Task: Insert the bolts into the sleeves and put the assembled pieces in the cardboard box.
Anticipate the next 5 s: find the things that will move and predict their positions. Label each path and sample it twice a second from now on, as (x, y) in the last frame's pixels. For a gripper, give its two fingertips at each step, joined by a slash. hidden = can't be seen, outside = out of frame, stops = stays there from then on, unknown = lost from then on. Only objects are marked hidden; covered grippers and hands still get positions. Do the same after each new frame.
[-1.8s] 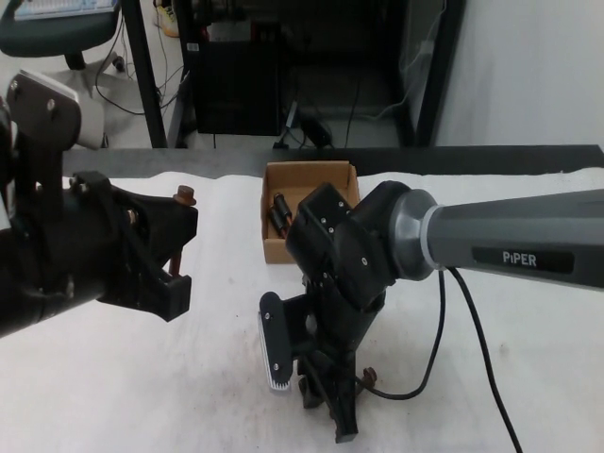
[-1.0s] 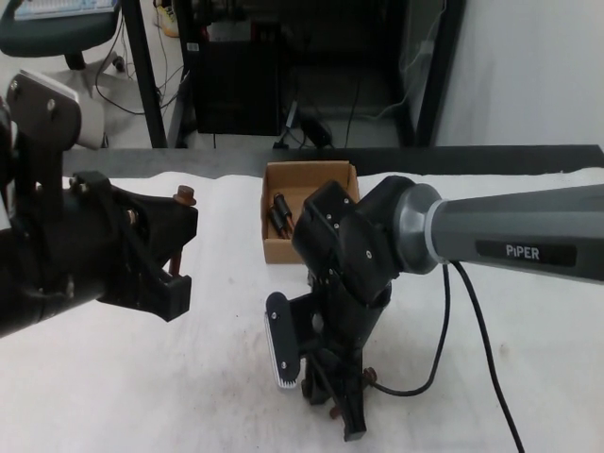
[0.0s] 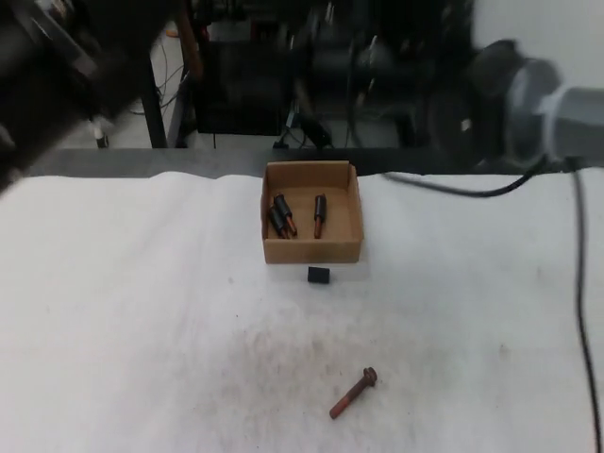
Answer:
rusty bolt: (188, 40) hidden (239, 2) (244, 3) (253, 4) (257, 5) (257, 6) (257, 6) (257, 9) (257, 12) (257, 15)
black sleeve: (213, 72) (239, 106) (250, 91) (251, 67) (251, 58) (254, 59) (260, 66) (266, 73) (266, 73) (263, 69) (260, 64)
left gripper: (189, 23)/(184, 8) outside (240, 0)/(236, 0) (245, 0)/(241, 0) (254, 0)/(250, 0) stops
right gripper: (211, 86)/(211, 59) (236, 126)/(238, 98) (247, 114)/(250, 85) (248, 91)/(252, 62) (247, 82)/(252, 54) (251, 83)/(255, 55) (256, 89)/(261, 62) (262, 96)/(267, 68) (262, 96)/(267, 68) (258, 92)/(263, 64) (255, 89)/(260, 60)

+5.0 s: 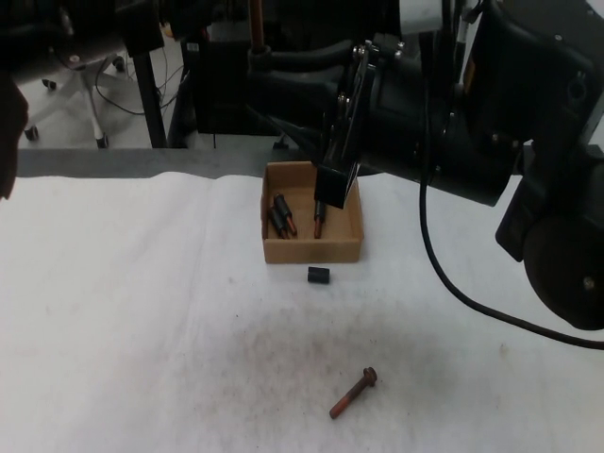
rusty bolt: (257, 15) (257, 15) (257, 21) (260, 40) (270, 67) (288, 99) (307, 131) (311, 166) (304, 203) hidden hidden
black sleeve: (260, 64) (260, 64) (260, 62) (262, 59) (270, 71) (288, 98) (306, 126) (309, 159) (302, 197) hidden hidden
left gripper: (259, 0)/(255, 0) (259, 0)/(255, 0) (258, 5)/(254, 0) (258, 25)/(255, 10) (256, 55)/(252, 37) (243, 88)/(239, 66) (231, 122)/(225, 95) (228, 140)/(223, 114) (232, 149)/(228, 127) (267, 203)/(259, 184) (322, 289)/(308, 270)
right gripper: (255, 89)/(260, 60) (255, 89)/(260, 60) (256, 86)/(260, 59) (257, 82)/(262, 55) (265, 90)/(269, 65) (285, 112)/(286, 92) (304, 135)/(303, 118) (310, 149)/(305, 131) (308, 159)/(297, 135) (366, 177)/(353, 146) (463, 200)/(452, 161)

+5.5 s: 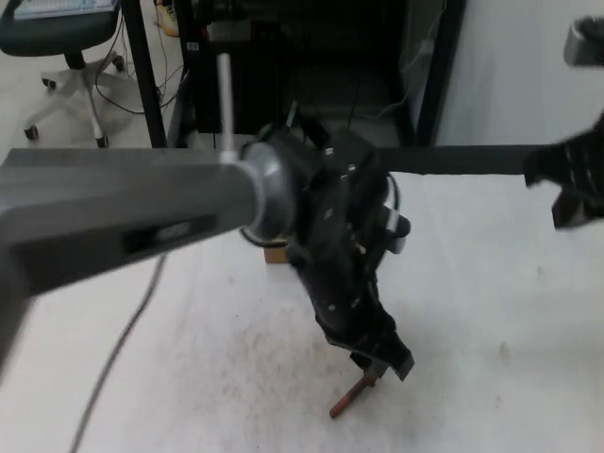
rusty bolt: (354, 393) (354, 393) (354, 393) (354, 393) (354, 393) (354, 393) (354, 393) (371, 339) (399, 249) (397, 215) (351, 264)
left gripper: (377, 375)/(357, 357) (368, 376)/(353, 357) (374, 397)/(355, 370) (376, 400)/(356, 374) (376, 399)/(358, 374) (376, 398)/(360, 375) (372, 402)/(354, 378) (384, 345)/(367, 324) (408, 244)/(394, 231) (404, 204)/(393, 195) (358, 256)/(349, 243)
right gripper: (561, 224)/(551, 176) (560, 242)/(556, 200) (551, 230)/(548, 189) (549, 226)/(546, 185) (549, 225)/(546, 183) (548, 223)/(546, 182) (548, 220)/(545, 179) (547, 218)/(545, 177) (547, 217)/(545, 177) (544, 214)/(542, 174) (535, 208)/(534, 168)

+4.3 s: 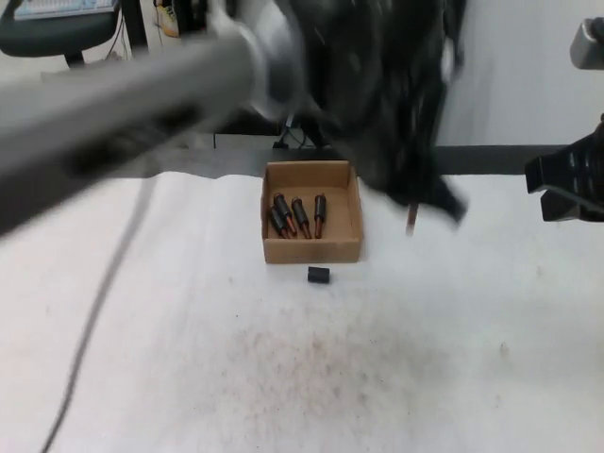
rusty bolt: (415, 195) (369, 245) (323, 294) (295, 324) (295, 324) (295, 324) (295, 324) (295, 324) (293, 328) (290, 337) (287, 354)
left gripper: (422, 184)/(411, 176) (376, 235)/(367, 224) (331, 286)/(323, 272) (264, 298)/(256, 281) (159, 272)/(153, 250) (92, 283)/(92, 250) (95, 297)/(100, 250) (98, 307)/(107, 250) (99, 306)/(109, 250) (100, 305)/(111, 249) (106, 306)/(119, 251)
right gripper: (547, 216)/(545, 176) (538, 210)/(537, 170) (529, 204)/(529, 164) (460, 215)/(461, 180) (340, 264)/(338, 236) (303, 312)/(297, 280) (297, 324)/(292, 295) (294, 331)/(290, 306) (289, 333)/(288, 315) (280, 339)/(285, 325) (274, 345)/(278, 314)

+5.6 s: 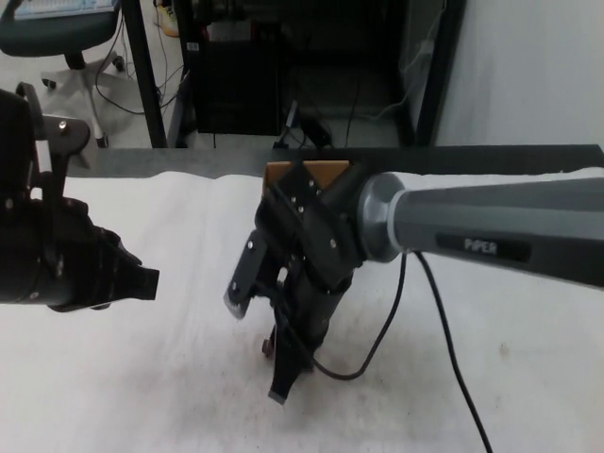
rusty bolt: (287, 357) (287, 357) (287, 356) (285, 352) (319, 268) (402, 153) (445, 163) (449, 181) (452, 198) (450, 206) (446, 209)
left gripper: (107, 306)/(121, 252) (107, 306)/(121, 252) (107, 306)/(121, 252) (107, 306)/(122, 252) (143, 273)/(152, 220) (245, 236)/(243, 196) (319, 260)/(314, 238) (317, 274)/(313, 249) (315, 288)/(313, 261) (314, 293)/(312, 266) (314, 295)/(312, 268)
right gripper: (277, 364)/(281, 334) (275, 363)/(281, 338) (274, 360)/(280, 342) (273, 353)/(278, 341) (307, 265)/(310, 251) (389, 144)/(388, 126) (433, 152)/(433, 135) (436, 168)/(438, 151) (439, 185)/(443, 168) (436, 193)/(440, 176) (433, 197)/(437, 181)

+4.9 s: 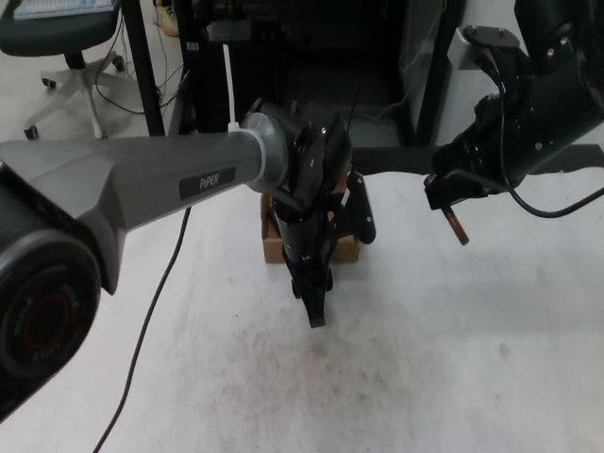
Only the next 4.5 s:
left gripper: (313, 295)/(311, 268) (315, 293)/(313, 270) (317, 290)/(315, 272) (319, 307)/(317, 291) (322, 329)/(319, 313) (324, 350)/(321, 335) (325, 359)/(322, 339) (325, 363)/(321, 339) (326, 368)/(321, 339) (322, 361)/(318, 334)

